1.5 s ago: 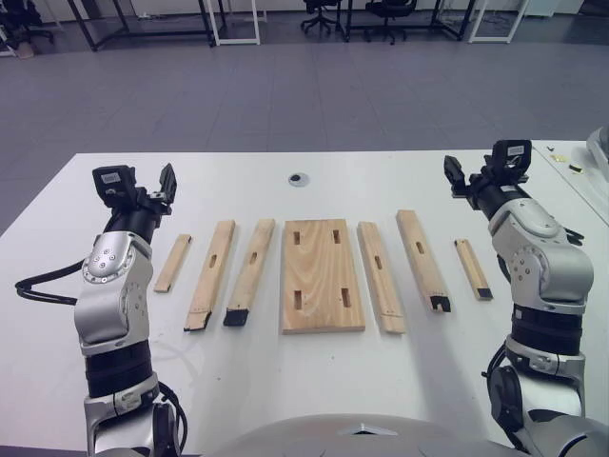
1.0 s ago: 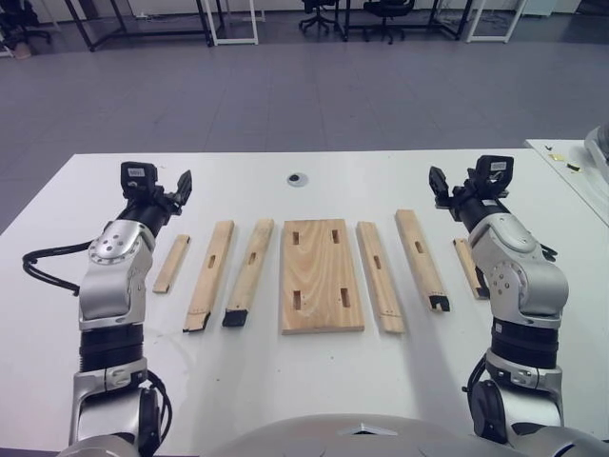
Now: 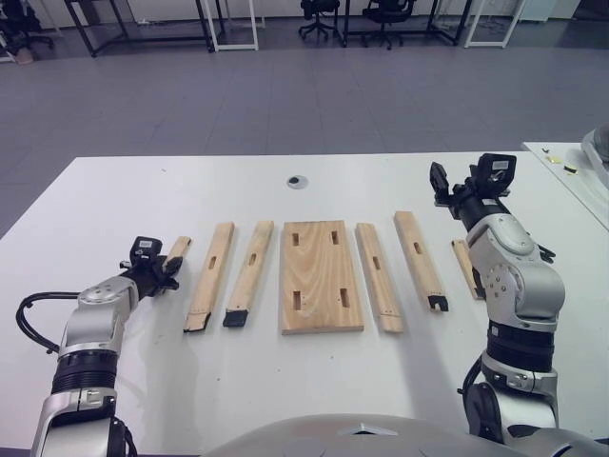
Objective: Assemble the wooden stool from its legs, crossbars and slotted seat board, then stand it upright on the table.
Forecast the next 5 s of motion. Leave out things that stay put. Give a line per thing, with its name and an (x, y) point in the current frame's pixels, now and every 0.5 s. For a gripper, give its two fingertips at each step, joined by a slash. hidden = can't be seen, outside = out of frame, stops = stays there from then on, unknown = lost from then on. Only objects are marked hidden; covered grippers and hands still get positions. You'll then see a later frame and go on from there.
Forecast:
short wooden crossbar: (171, 264) (237, 214) (304, 164) (343, 149) (375, 188) (400, 235) (395, 237) (392, 238) (400, 239) (401, 240) (393, 243)
plain wooden leg: (381, 276) (381, 276) (381, 276) (381, 276) (381, 276) (381, 276) (381, 277) (383, 277) (392, 274) (393, 272) (387, 273)
left gripper: (165, 255)/(182, 257) (232, 206)/(249, 212) (299, 156)/(316, 167) (318, 149)/(337, 165) (285, 172)/(307, 187) (250, 183)/(274, 194) (250, 181)/(273, 193) (249, 180)/(272, 192) (247, 180)/(271, 192) (244, 183)/(268, 194) (243, 185)/(267, 194)
right gripper: (433, 162)/(473, 166) (393, 138)/(423, 141) (354, 113)/(372, 116) (350, 112)/(366, 115) (380, 157)/(395, 159) (401, 208)/(416, 209) (396, 209)/(410, 210) (392, 211)/(407, 213) (397, 219)/(413, 223) (385, 263)/(412, 260) (380, 283)/(402, 277)

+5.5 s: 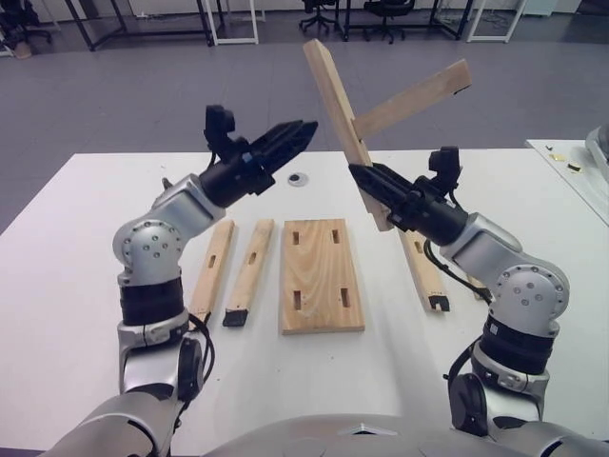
short wooden crossbar: (412, 100) (404, 136) (405, 176) (401, 190) (386, 194) (365, 173) (353, 205) (340, 236) (328, 263) (333, 269) (333, 269)
plain wooden leg: (349, 134) (334, 161) (335, 192) (334, 209) (326, 218) (312, 199) (299, 220) (286, 240) (273, 260) (278, 266) (277, 268)
left gripper: (304, 120)/(319, 123) (310, 109)/(322, 110) (314, 126)/(324, 127) (321, 150)/(332, 151) (313, 152)/(324, 155) (293, 140)/(303, 141) (291, 169)/(298, 179) (288, 198)/(292, 218) (283, 227)/(285, 253) (281, 243)/(286, 274) (245, 260)/(264, 295)
right gripper: (348, 165)/(371, 163) (339, 200)/(357, 193) (337, 230)/(354, 218) (338, 245)/(353, 231) (339, 259)/(350, 244) (343, 253)/(345, 241) (358, 242)/(364, 230) (373, 230)/(382, 219) (386, 221)/(397, 210) (387, 209)/(400, 200) (383, 205)/(399, 198)

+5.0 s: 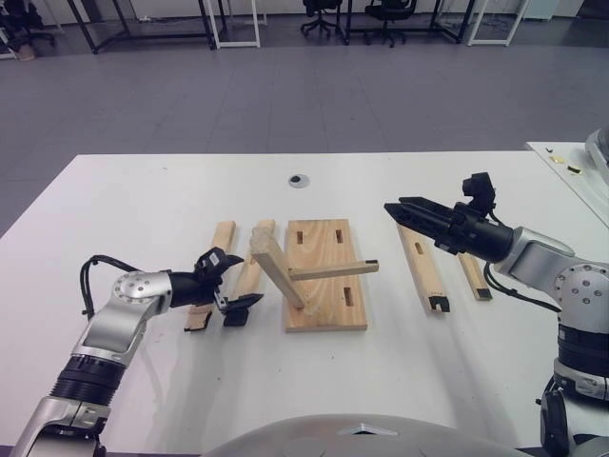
plain wooden leg: (277, 268) (277, 268) (276, 268) (275, 268) (275, 268) (275, 271) (275, 271) (275, 271) (273, 270) (265, 275) (275, 285)
wooden leg with black tip: (250, 271) (251, 272) (239, 244) (346, 122) (363, 152) (361, 156) (415, 218) (408, 253) (401, 259) stops
wooden leg with black-edged tip: (209, 275) (209, 275) (191, 271) stops
left gripper: (245, 260)/(264, 295) (247, 269)/(267, 286) (231, 236)/(245, 252) (310, 141)/(324, 159) (324, 169)/(334, 190) (308, 143)/(319, 157) (261, 146)/(277, 159) (262, 144)/(276, 157) (268, 141)/(283, 157) (271, 149)/(286, 165) (262, 151)/(280, 164)
right gripper: (383, 205)/(399, 198) (380, 205)/(397, 200) (382, 203)/(399, 199) (391, 100)/(404, 93) (383, 105)/(393, 101) (379, 112)/(388, 111) (412, 201)/(417, 184) (403, 247)/(404, 221) (398, 256)/(396, 228) (407, 263)/(400, 235) (405, 265)/(394, 237)

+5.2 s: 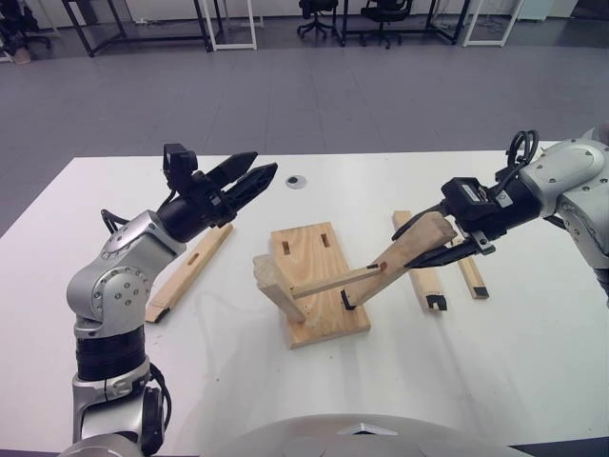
short wooden crossbar: (336, 281) (330, 283) (314, 273) (300, 261) (319, 263) (339, 266) (338, 264) (338, 263) (338, 260) (338, 255) (331, 217)
plain wooden leg: (279, 288) (274, 295) (259, 286) (246, 274) (282, 293) (318, 312) (320, 309) (322, 307) (324, 302) (327, 296) (335, 246)
wooden leg with black tip: (398, 260) (386, 261) (368, 252) (351, 239) (356, 237) (362, 235) (361, 234) (360, 232) (357, 229) (354, 224) (334, 188)
slotted wooden seat board: (318, 284) (312, 288) (299, 280) (286, 271) (287, 284) (287, 296) (287, 296) (287, 295) (286, 292) (285, 288) (286, 260)
left gripper: (258, 152)/(278, 164) (258, 154)/(281, 164) (246, 149)/(271, 157) (231, 145)/(259, 149) (224, 149)/(253, 152) (217, 152)/(247, 154) (215, 159)/(246, 160) (213, 166)/(245, 167) (217, 166)/(248, 167) (222, 166)/(252, 168) (225, 168)/(255, 170)
right gripper: (403, 267)/(391, 238) (389, 269)/(376, 244) (371, 209)/(366, 173) (355, 132)/(362, 84) (337, 123)/(358, 66) (319, 113)/(354, 49) (331, 180)/(358, 126) (343, 247)/(363, 204) (340, 188)/(372, 142) (339, 139)/(380, 91) (350, 158)/(382, 129)

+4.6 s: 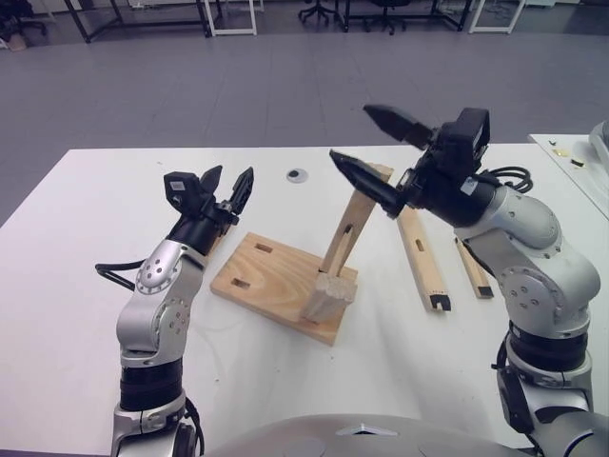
short wooden crossbar: (339, 256) (329, 207) (322, 167) (320, 165) (333, 175) (338, 178) (340, 180) stops
plain wooden leg: (328, 298) (337, 233) (344, 180) (341, 178) (367, 180) (376, 182) (378, 181) stops
wooden leg with black tip: (355, 222) (329, 180) (308, 146) (304, 144) (303, 158) (305, 163) (307, 164) (304, 169) stops
slotted wooden seat board: (285, 288) (287, 254) (289, 226) (287, 225) (308, 248) (316, 255) (317, 256) (323, 260) (327, 264) stops
short crossbar with black tip: (473, 269) (473, 269) (473, 269) (473, 269) (473, 269) (473, 269) (473, 269) (471, 268) (472, 268) (478, 212) (474, 78)
left gripper: (222, 166)/(252, 168) (225, 168)/(255, 171) (230, 169)/(259, 173) (242, 183)/(252, 207) (286, 224)/(283, 253) (270, 218)/(273, 249) (262, 227)/(265, 257) (237, 216)/(253, 237) (218, 203)/(245, 215) (227, 169)/(255, 179) (267, 92)/(295, 98)
right gripper: (330, 150)/(364, 107) (356, 160)/(387, 135) (372, 157)/(402, 147) (361, 131)/(391, 123) (367, 125)/(399, 120) (372, 122)/(405, 117) (378, 119)/(410, 115) (430, 160)/(467, 160) (467, 220)/(498, 221) (468, 208)/(487, 205) (460, 83)/(485, 74)

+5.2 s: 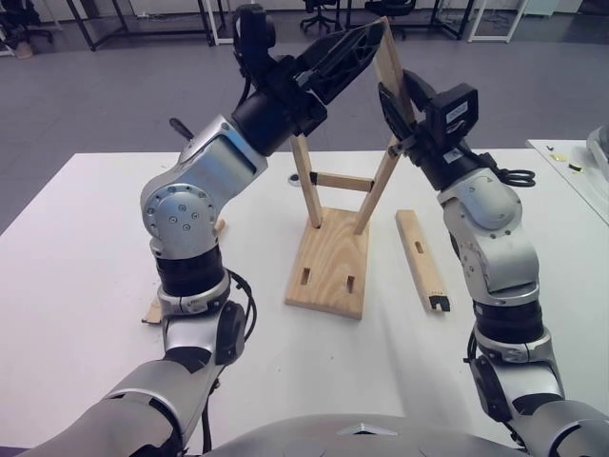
short crossbar with black tip: (395, 76) (389, 82) (363, 95) (345, 102) (288, 139) (174, 221) (177, 234) (172, 236) (180, 237) (187, 241) (187, 237)
left gripper: (372, 25)/(384, 24) (363, 39)/(376, 39) (351, 35)/(368, 34) (335, 43)/(351, 42) (282, 88)/(295, 88) (172, 189)/(182, 190) (175, 204)/(184, 204) (167, 206)/(176, 206) (179, 204)/(187, 204) (188, 208)/(196, 209) (189, 205)/(198, 206)
right gripper: (379, 83)/(403, 70) (375, 88)/(399, 75) (349, 102)/(372, 87) (336, 117)/(360, 99) (336, 129)/(363, 109) (355, 136)/(389, 118) (362, 131)/(397, 113) (362, 127)/(398, 109) (366, 126)/(403, 109) (365, 130)/(402, 114) (364, 130)/(402, 113)

